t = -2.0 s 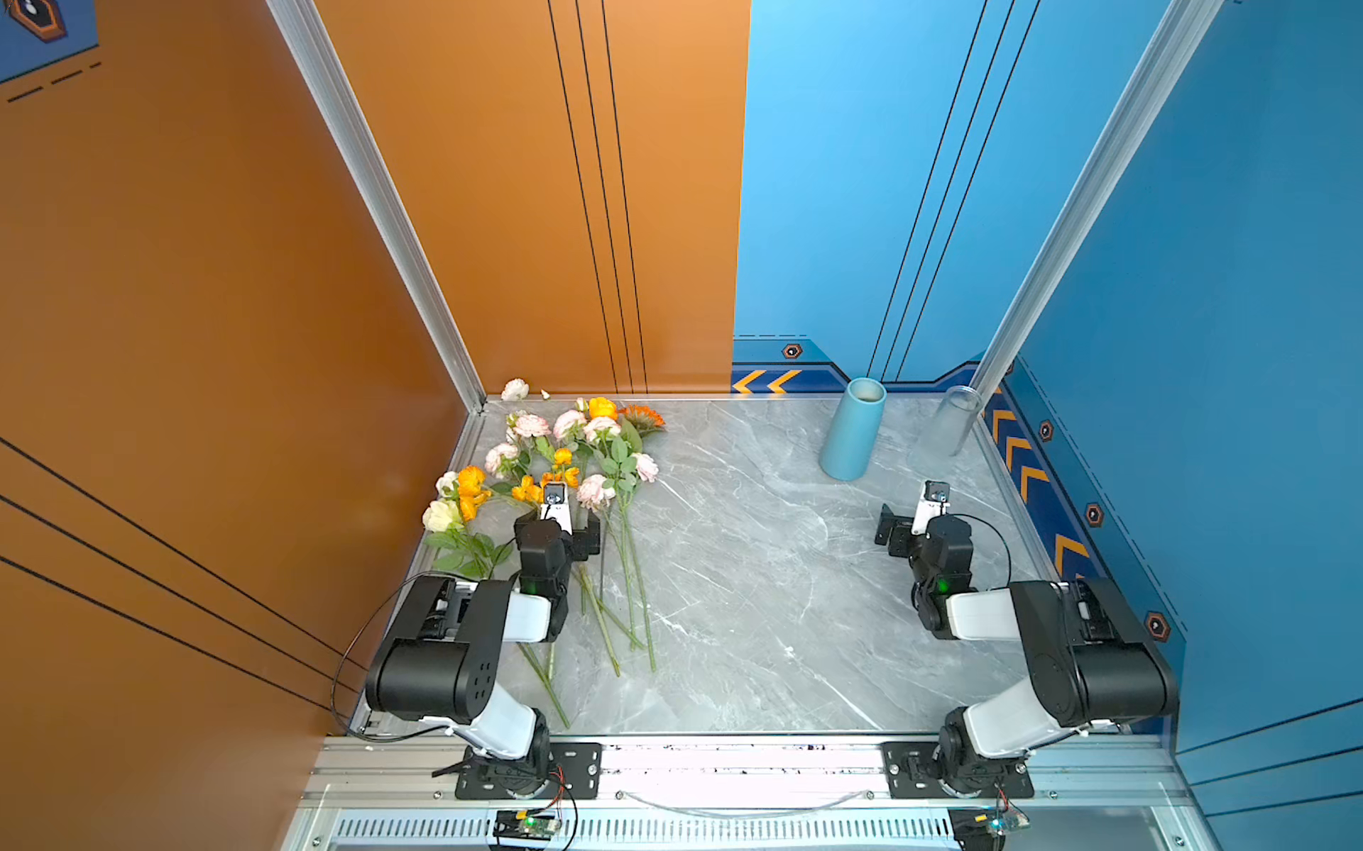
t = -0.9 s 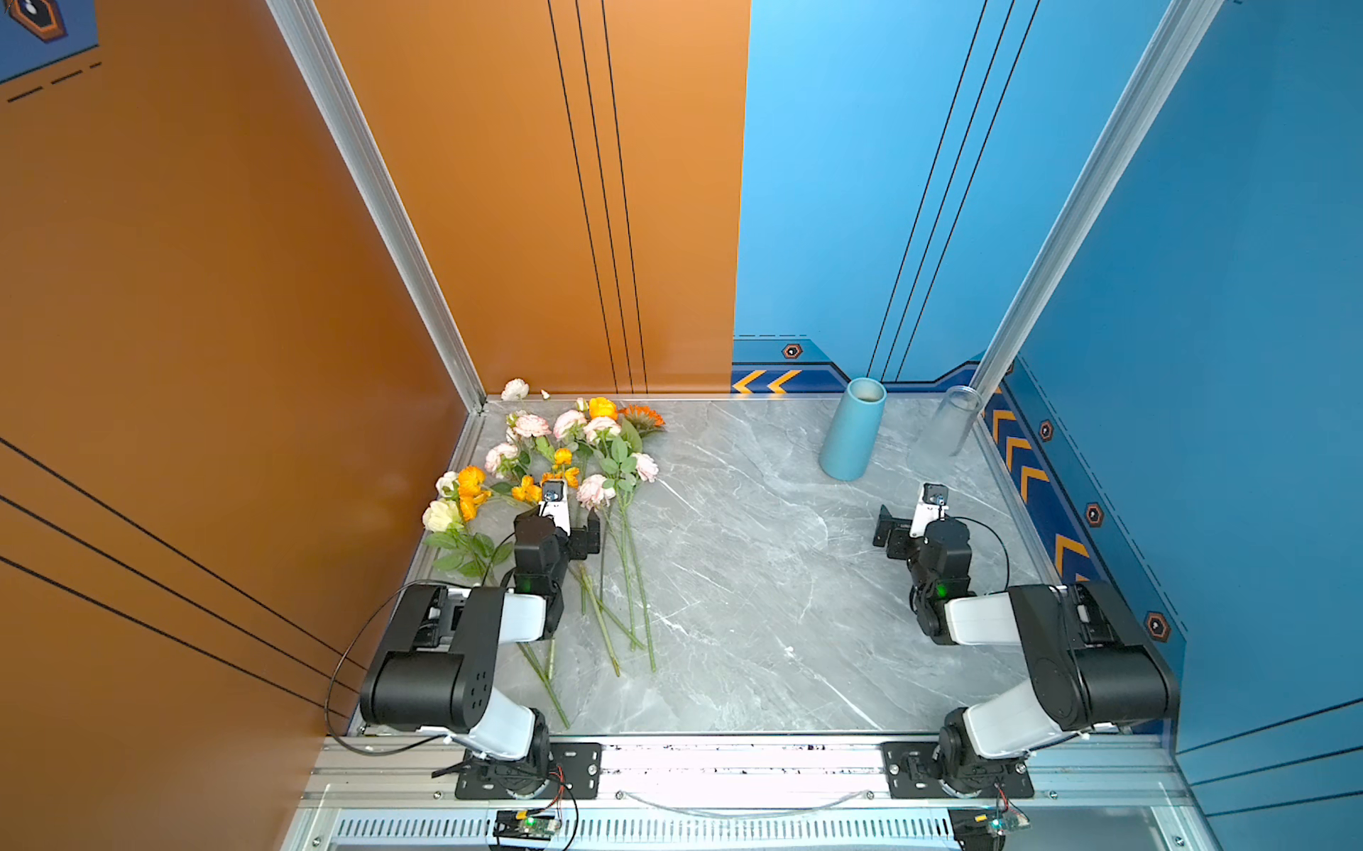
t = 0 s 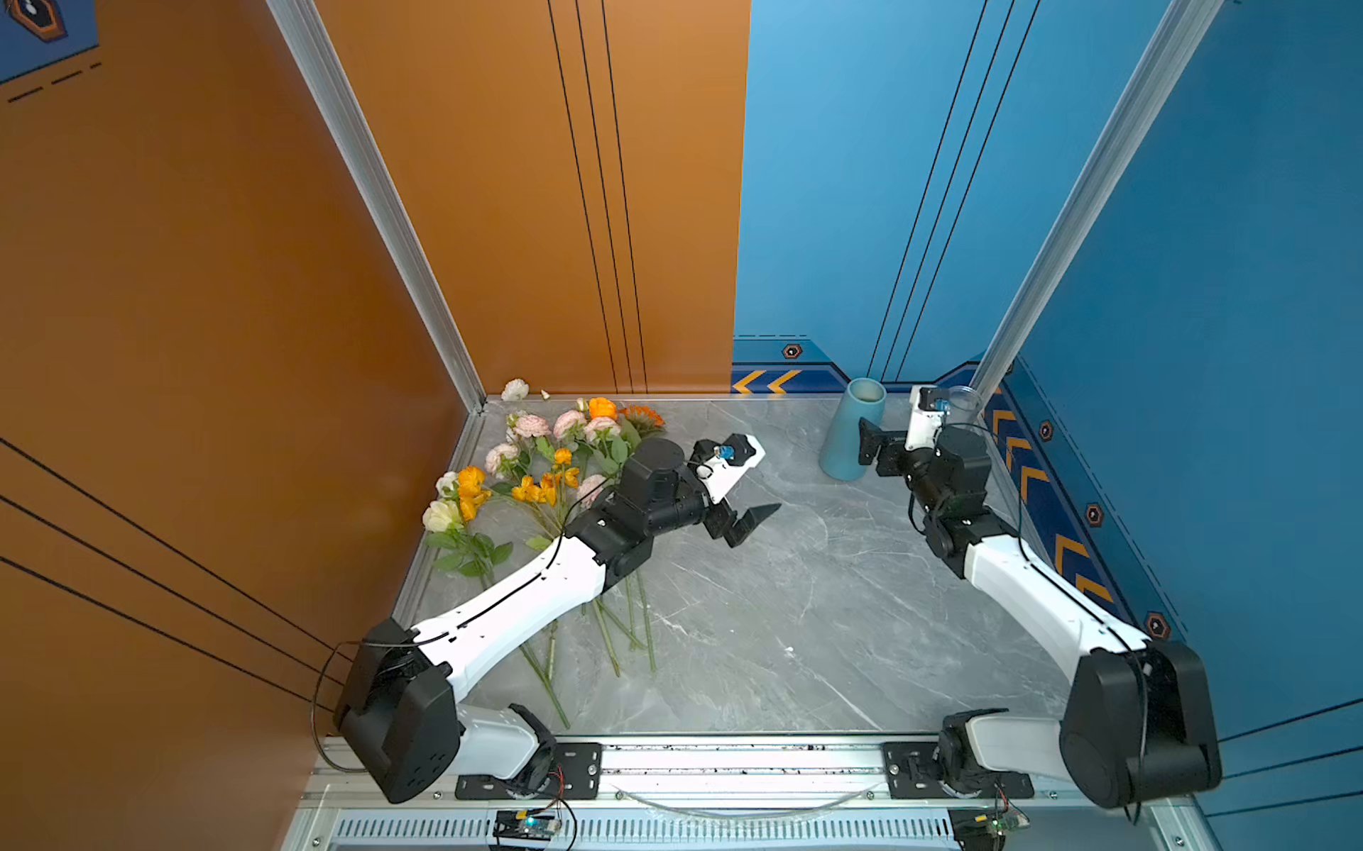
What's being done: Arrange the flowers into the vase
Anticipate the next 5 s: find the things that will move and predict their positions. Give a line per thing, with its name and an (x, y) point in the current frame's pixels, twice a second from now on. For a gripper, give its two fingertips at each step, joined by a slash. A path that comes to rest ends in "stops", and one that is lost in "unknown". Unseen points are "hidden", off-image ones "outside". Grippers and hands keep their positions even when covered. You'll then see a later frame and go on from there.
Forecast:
teal vase: (852, 430) (852, 430) (852, 425) (852, 423) (852, 423) (848, 430) (805, 480) (762, 530) (744, 542) stops
robot's left gripper: (745, 455)/(779, 506) (748, 474)/(779, 527) (726, 458)/(761, 508) (726, 459)/(761, 509) (726, 462)/(761, 511) (726, 461)/(761, 511) (703, 439)/(747, 483) (650, 549)/(696, 581) (614, 558)/(668, 571) (571, 571)/(622, 561) (566, 574)/(600, 563)
robot's right gripper: (861, 421)/(917, 420) (833, 404)/(884, 400) (834, 403)/(884, 401) (842, 409)/(892, 407) (835, 407)/(880, 404) (834, 413)/(872, 409) (753, 473)/(790, 454) (738, 530)/(775, 506) (722, 536)/(760, 512) (716, 524)/(761, 495) (759, 596)/(802, 560)

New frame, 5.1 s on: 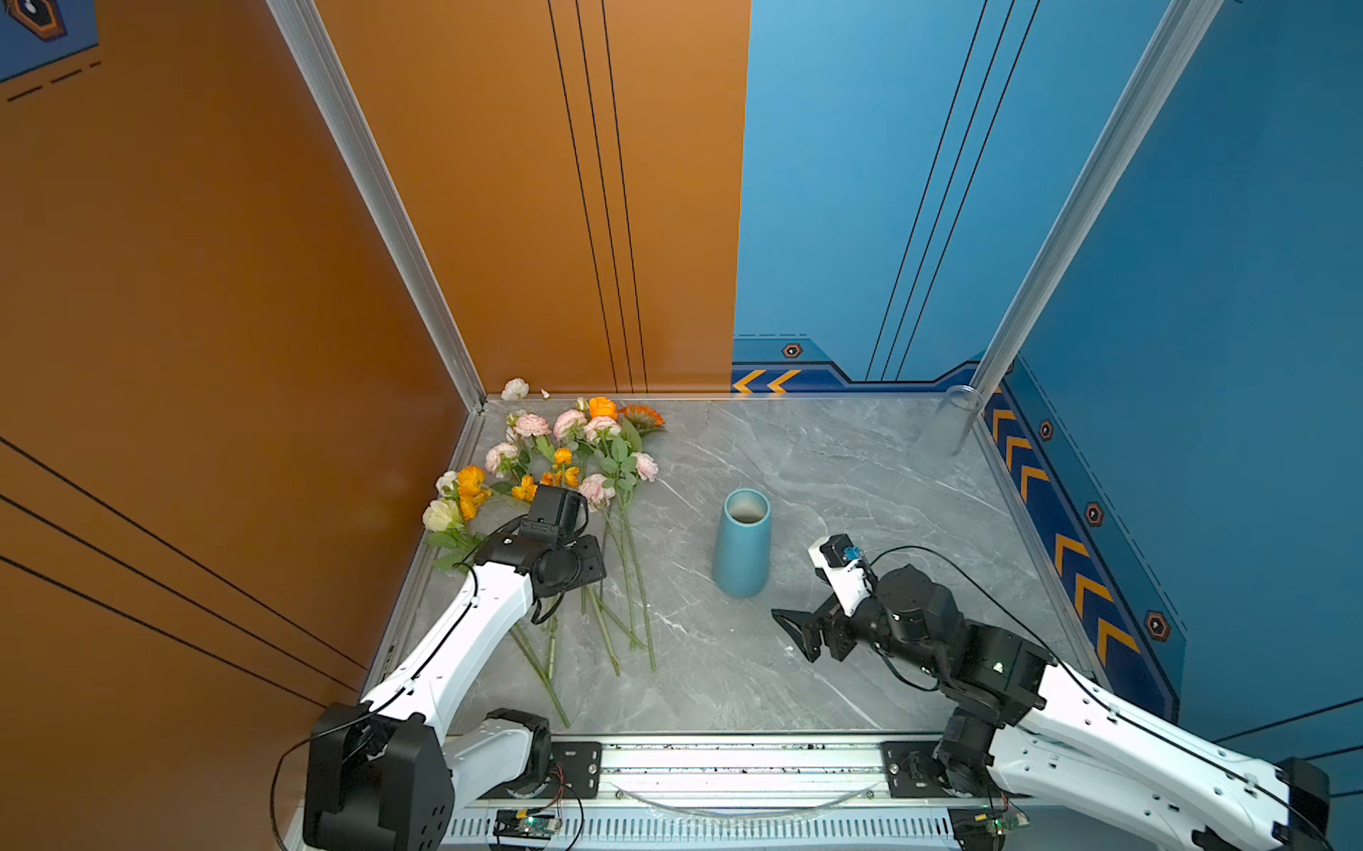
orange poppy stem with leaf: (532, 551) (532, 551) (532, 551) (540, 537) (548, 503) (557, 472) (553, 451) (550, 449) (551, 450) (547, 452) (538, 449)
orange poppy stem with curved branch: (545, 540) (545, 540) (545, 540) (547, 537) (576, 517) (606, 482) (623, 461) (611, 453) stops
robot's left gripper: (567, 574)/(599, 564) (575, 585)/(596, 576) (582, 582)/(595, 576) (589, 573)/(592, 571) (592, 537)/(596, 535) (598, 521)/(601, 520) (592, 506)/(594, 506) stops
robot's right gripper: (774, 613)/(815, 574) (706, 673)/(735, 614) (680, 663)/(708, 602) (676, 649)/(700, 588) (678, 606)/(699, 542) (683, 594)/(709, 538) (626, 534)/(668, 500) (579, 515)/(623, 490) (591, 491)/(602, 486) (589, 488)/(593, 486) (577, 463)/(590, 458)

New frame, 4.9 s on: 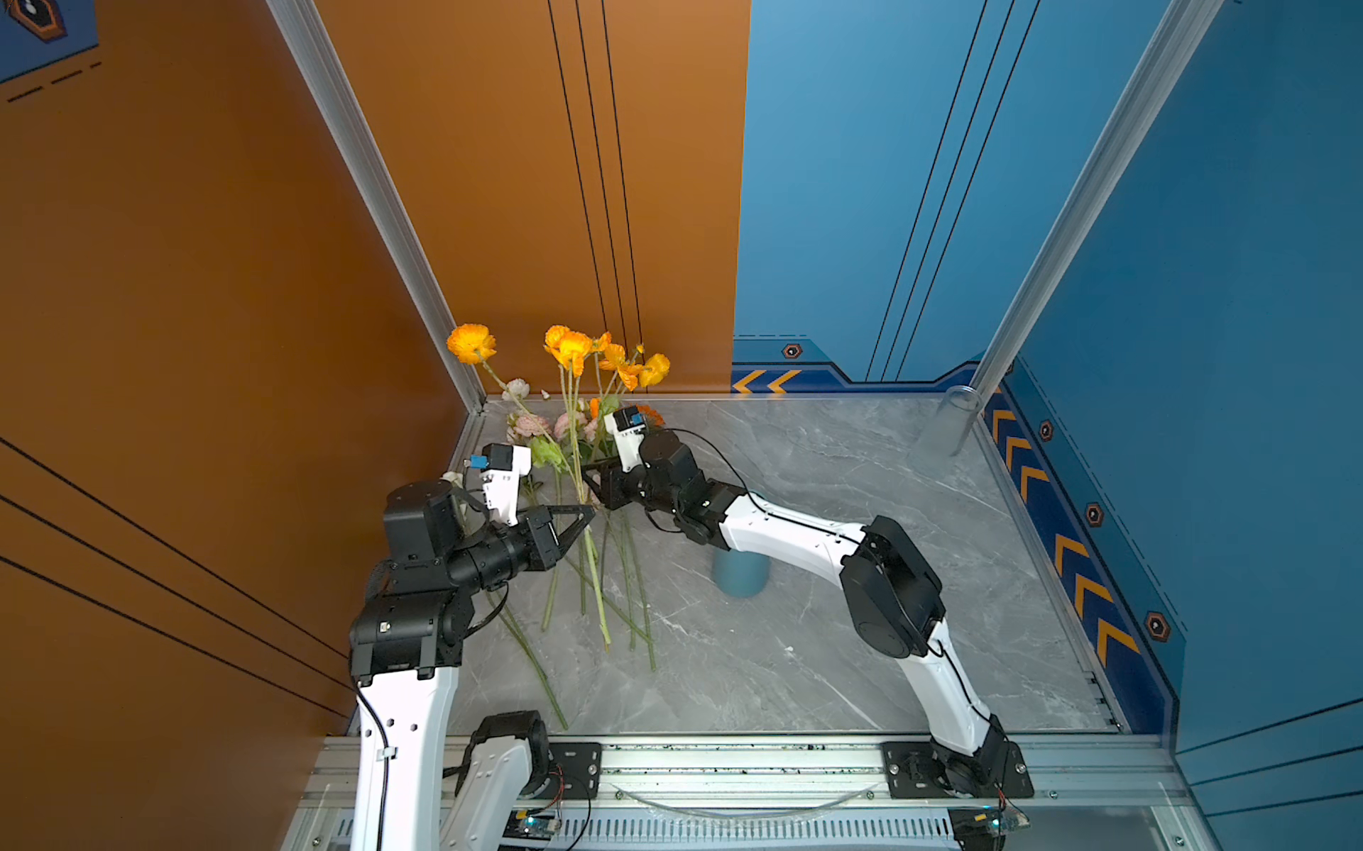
orange poppy stem with leaf: (543, 449) (520, 451) (442, 473) (451, 443) (516, 385) (566, 332) (705, 319) (735, 355) (775, 430) (766, 430) (756, 430)
orange poppy stem with curved branch: (613, 451) (603, 447) (628, 421) (604, 468) (610, 508) (628, 513) (628, 513) (628, 513) (645, 519) stops
robot's left gripper: (589, 511)/(592, 511) (579, 511)/(582, 511) (483, 538)/(487, 536) (519, 521)/(524, 521) (575, 469)/(579, 469) (629, 427)/(633, 428) (745, 421)/(749, 423) (757, 446)/(761, 449) (744, 503)/(766, 521) (626, 477)/(653, 483) (635, 552)/(656, 556)
robot's right gripper: (580, 469)/(596, 463) (580, 463)/(582, 463) (607, 444)/(609, 444) (569, 490)/(594, 490) (599, 508)/(637, 502) (706, 486)/(753, 477) (808, 566)/(855, 540) (788, 591)/(832, 552) (763, 600)/(807, 554) (718, 609)/(764, 559) (678, 626)/(723, 576)

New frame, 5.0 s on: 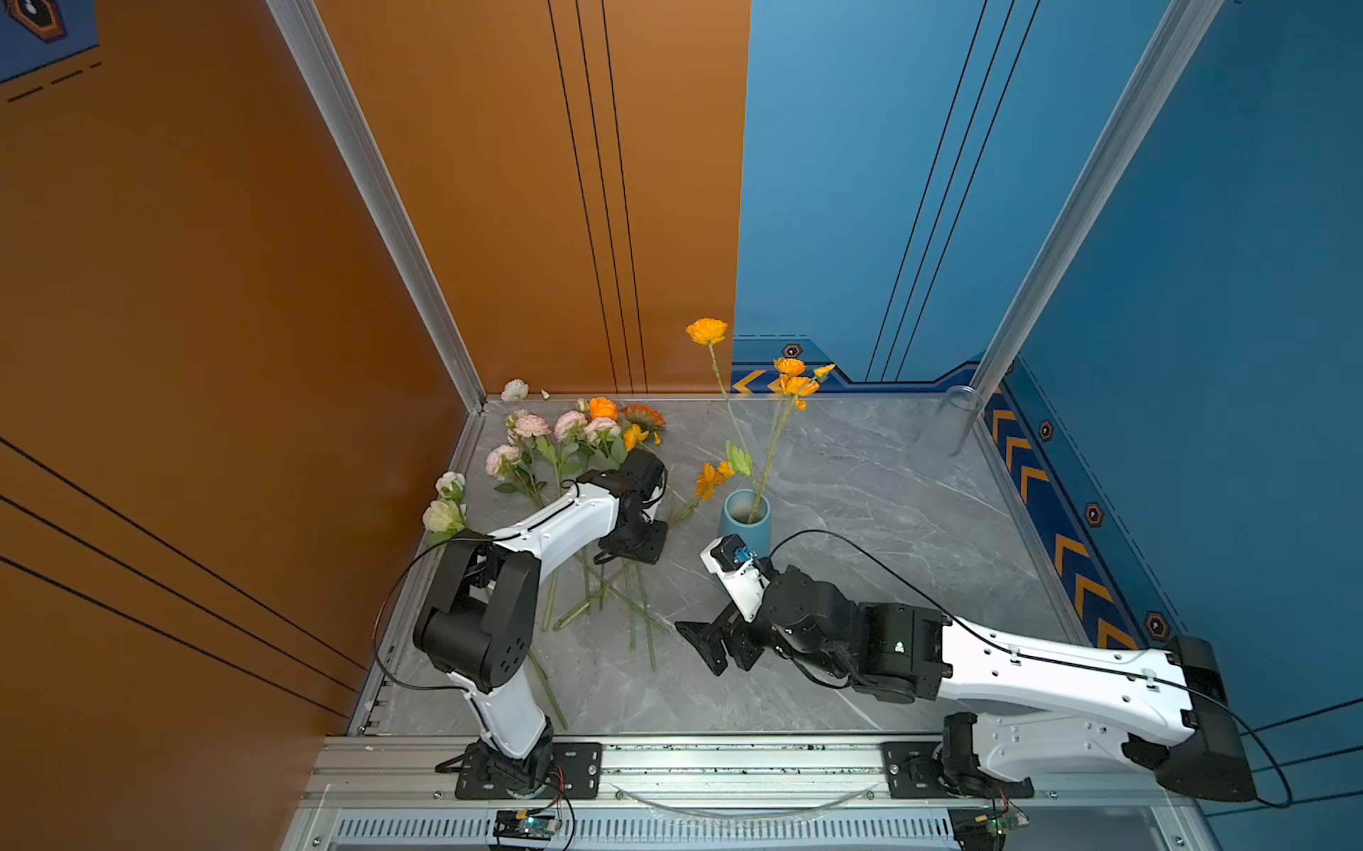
orange poppy stem with curved branch: (645, 519) (645, 519) (628, 511) (577, 470) (492, 423) (581, 372) (630, 364) (662, 394) (680, 427) (685, 439) (683, 441)
robot's left gripper: (635, 552)/(656, 556) (638, 551)/(658, 557) (641, 545)/(644, 546) (611, 514)/(615, 514) (579, 478)/(583, 477) (667, 428)/(670, 430) (720, 412)/(723, 414) (738, 432)/(741, 433) (749, 479)/(751, 481) (746, 483)/(756, 488) (721, 491)/(758, 510)
robot's right gripper: (678, 626)/(723, 576) (700, 616)/(745, 571) (688, 615)/(731, 571) (666, 586)/(709, 544) (667, 610)/(691, 548) (766, 573)/(801, 519) (787, 574)/(830, 537) (770, 564)/(815, 531) (755, 566)/(800, 534) stops

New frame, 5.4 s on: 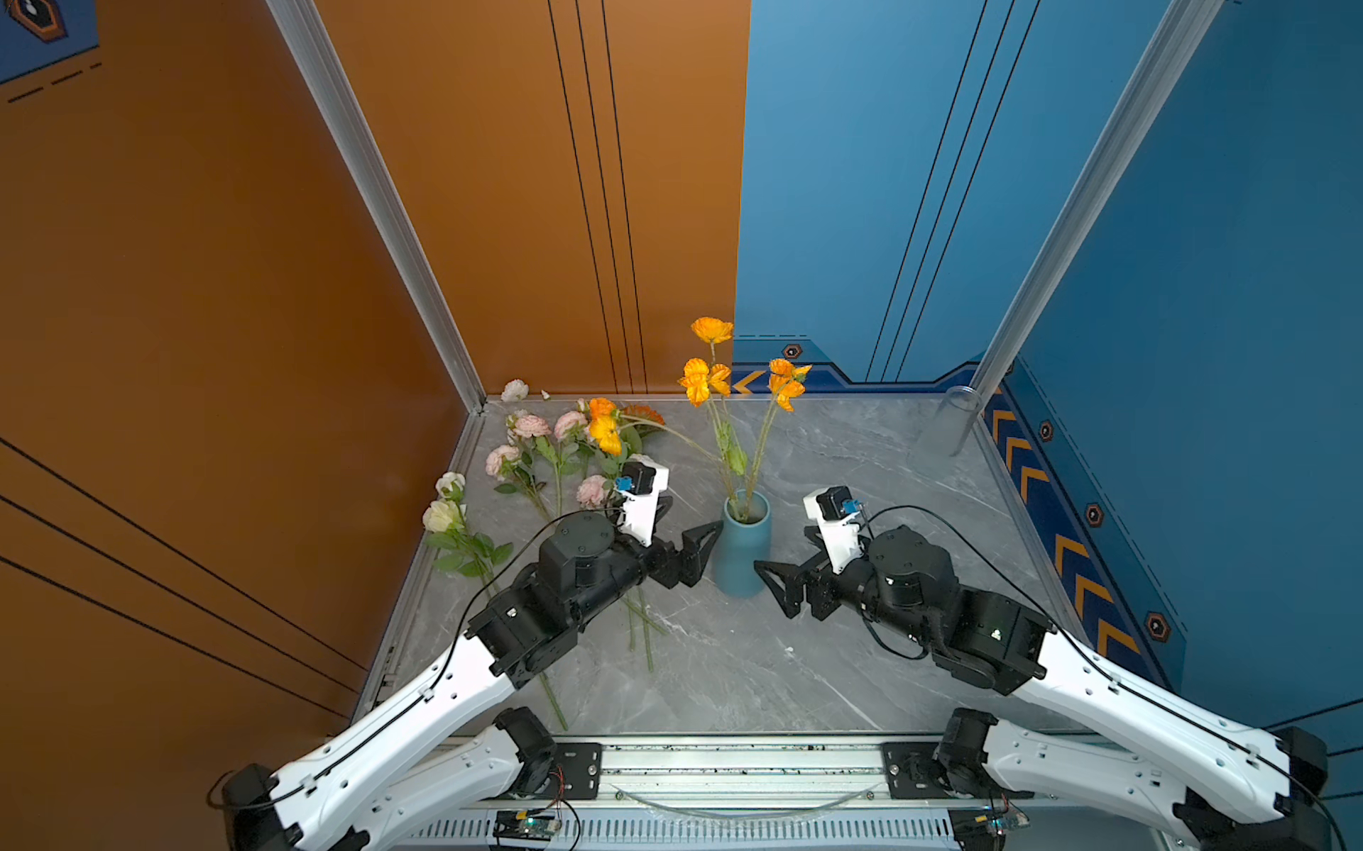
pink rose stem: (558, 508) (558, 508) (558, 508) (558, 508) (558, 508) (555, 504) (539, 457) (518, 308) (760, 243) (861, 251) (885, 313)
robot's left gripper: (673, 501)/(720, 524) (526, 545)/(569, 524) (554, 551)/(571, 533) (561, 547)/(573, 533) (566, 551)/(576, 539) (574, 544)/(576, 540) (553, 516)/(554, 514) (556, 448)/(559, 448) (714, 387)/(717, 389) (775, 381)/(777, 383) (784, 397)/(785, 400)
robot's right gripper: (756, 565)/(803, 533) (692, 610)/(738, 563) (646, 628)/(690, 578) (643, 631)/(686, 580) (648, 627)/(691, 577) (653, 620)/(696, 573) (668, 596)/(713, 552) (747, 550)/(794, 524) (809, 546)/(857, 532) (817, 554)/(865, 541) (811, 557)/(858, 543)

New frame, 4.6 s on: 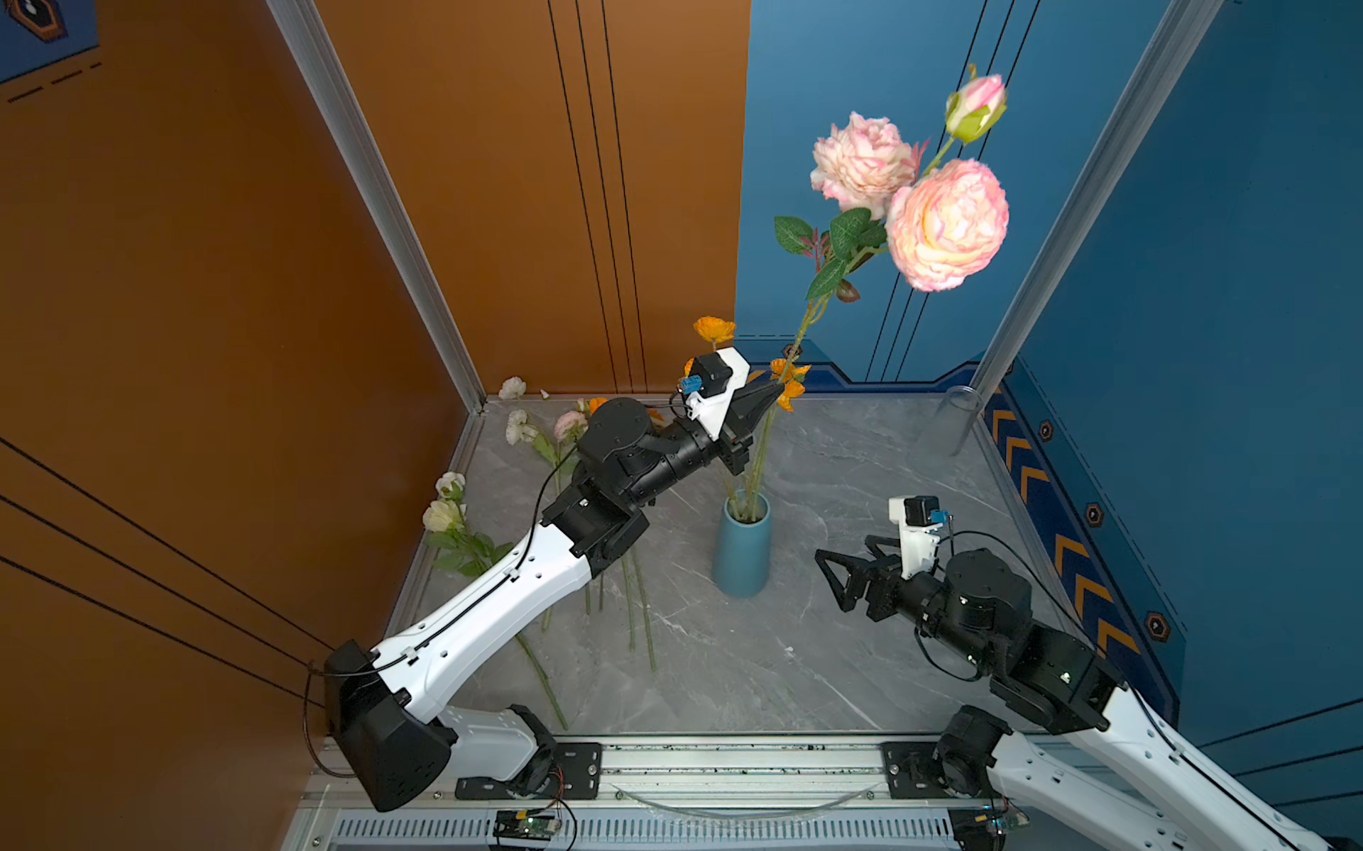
pink rose stem: (871, 255) (888, 328) (886, 362) (884, 397) (882, 432) stops
robot's left gripper: (779, 384)/(781, 386) (788, 408)/(789, 410) (790, 472)/(791, 474) (787, 482)/(789, 487) (780, 478)/(787, 499) (761, 458)/(783, 506) (647, 459)/(687, 489) (519, 521)/(552, 514) (549, 527)/(566, 520) (551, 496)/(564, 493) (550, 507)/(560, 504)
robot's right gripper: (816, 554)/(864, 541) (809, 557)/(856, 544) (803, 556)/(850, 542) (802, 558)/(849, 544) (802, 558)/(849, 544) (792, 571)/(838, 550) (754, 605)/(802, 565) (640, 639)/(677, 577) (607, 691)/(632, 628) (612, 679)/(632, 617) (621, 669)/(640, 611)

